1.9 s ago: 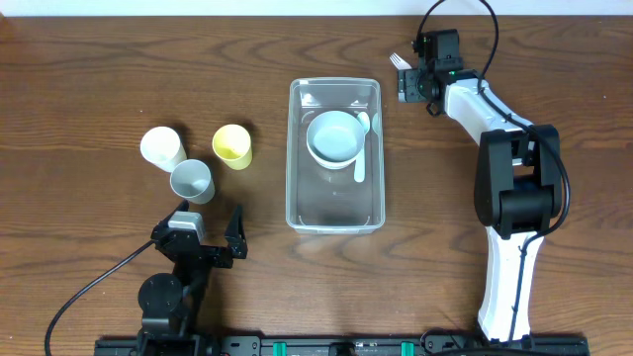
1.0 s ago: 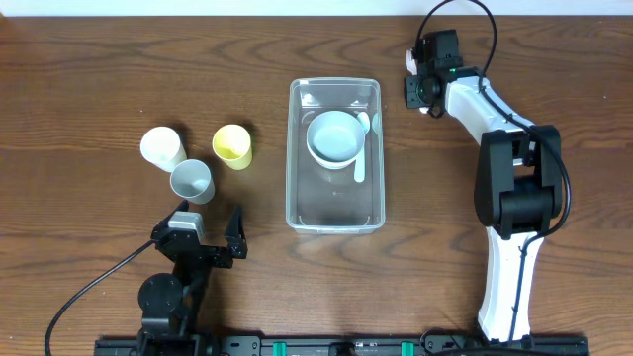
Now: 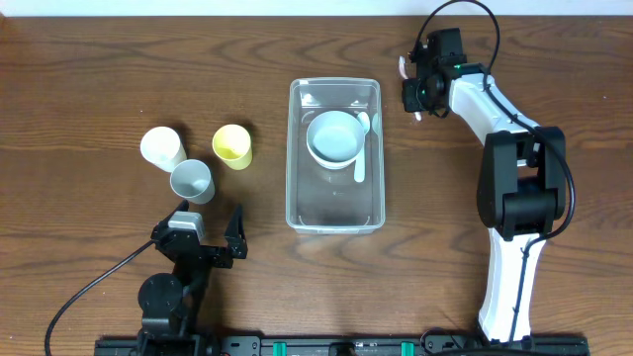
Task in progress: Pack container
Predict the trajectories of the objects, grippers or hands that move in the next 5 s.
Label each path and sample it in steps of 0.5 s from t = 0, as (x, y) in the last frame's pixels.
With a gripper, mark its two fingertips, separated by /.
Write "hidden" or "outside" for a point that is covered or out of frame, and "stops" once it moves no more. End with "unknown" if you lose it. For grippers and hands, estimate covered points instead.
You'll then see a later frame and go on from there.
white plastic fork: (409, 88) (413, 86) (416, 62) (389, 91) (372, 117) (370, 141) stops
robot's left gripper: (188, 202)/(238, 206) (188, 202)/(238, 206) (188, 202)/(238, 206) (188, 202)/(238, 206) (188, 202)/(238, 206) (188, 202)/(238, 206) (188, 202)/(238, 206) (188, 202)/(238, 206) (188, 202)/(238, 206) (200, 209)/(248, 215) (181, 213)/(233, 205)
robot's right gripper: (410, 100)/(415, 99) (414, 101)/(415, 101) (417, 77)/(417, 77) (389, 105)/(389, 105) (366, 130)/(366, 130) (357, 130)/(380, 134) (351, 127)/(381, 131) (467, 76)/(512, 102) (508, 99)/(547, 132) stops

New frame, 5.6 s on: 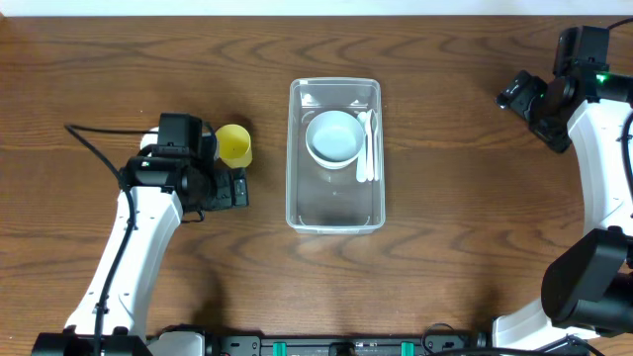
grey cup: hidden hidden hidden (199, 189) (202, 193) hidden (288, 171) hidden hidden hidden hidden
robot's left gripper: (196, 197)/(243, 192) (190, 184)/(238, 183) (198, 187)/(232, 187) (210, 188)/(221, 188) (215, 189)/(216, 189) (221, 193)/(222, 192) (271, 184)/(272, 185) (332, 186)/(333, 187) (323, 188)/(324, 189) (317, 185)/(332, 192) (314, 165)/(334, 175)

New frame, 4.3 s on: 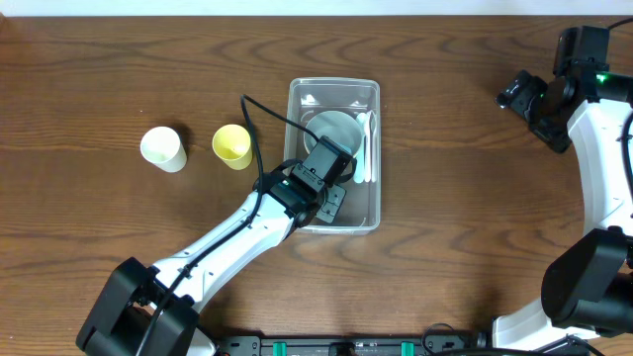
yellow cup: (232, 146) (232, 146) (232, 146) (232, 146) hidden hidden hidden hidden hidden hidden (343, 180)
robot's left gripper: (321, 190)/(326, 192) (315, 184)/(332, 193) (258, 121)/(290, 128) (218, 121)/(248, 121) (234, 149)/(258, 151) (247, 160)/(250, 160) (243, 157)/(244, 157) (309, 160)/(310, 161) (368, 190)/(368, 191) (365, 192)/(366, 193) (355, 191)/(356, 191)

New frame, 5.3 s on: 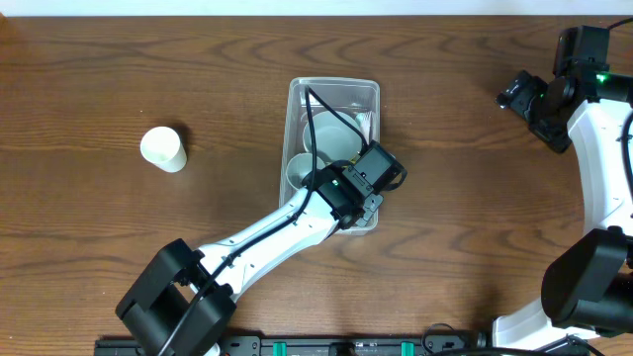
white cup: (163, 149) (163, 149) (163, 149) (163, 149) (163, 149) (172, 160) (194, 158) (245, 155) hidden hidden hidden
robot's left gripper: (348, 186)/(360, 195) (344, 183)/(362, 197) (285, 106)/(317, 117) (150, 115)/(186, 108) (168, 150)/(200, 143) (189, 161)/(191, 160) (202, 147)/(203, 147) (269, 164)/(270, 164) (322, 210)/(323, 211) (333, 215)/(334, 216) (328, 212)/(340, 219)

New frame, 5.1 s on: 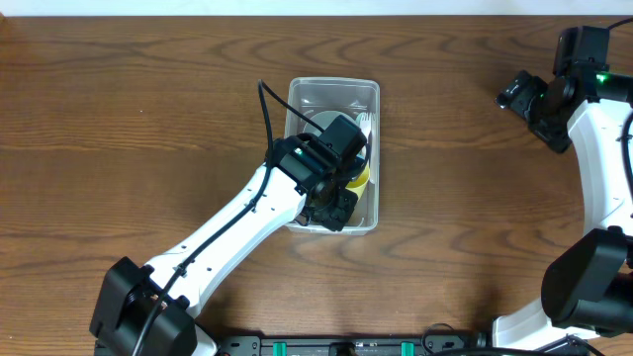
robot's left gripper: (328, 212)/(339, 219) (296, 198)/(340, 221) (243, 198)/(300, 226) (216, 207)/(275, 233) (104, 230)/(180, 237) (131, 186)/(203, 194) (193, 191)/(248, 207) (196, 202)/(246, 214) stops
robot's right gripper: (506, 100)/(545, 133) (506, 100)/(545, 133) (506, 100)/(545, 133) (506, 100)/(545, 132) (506, 100)/(545, 133) (506, 100)/(545, 133) (506, 100)/(545, 133) (506, 100)/(544, 133) (506, 100)/(544, 133) (490, 98)/(530, 128) (380, 116)/(438, 119)

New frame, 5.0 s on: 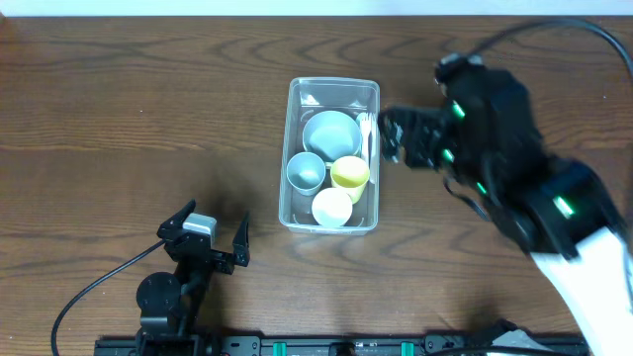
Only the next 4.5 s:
robot's right gripper: (380, 116)/(438, 119) (499, 118)/(563, 124) (471, 177)/(535, 165) (435, 204)/(490, 185) (437, 208)/(490, 192) stops

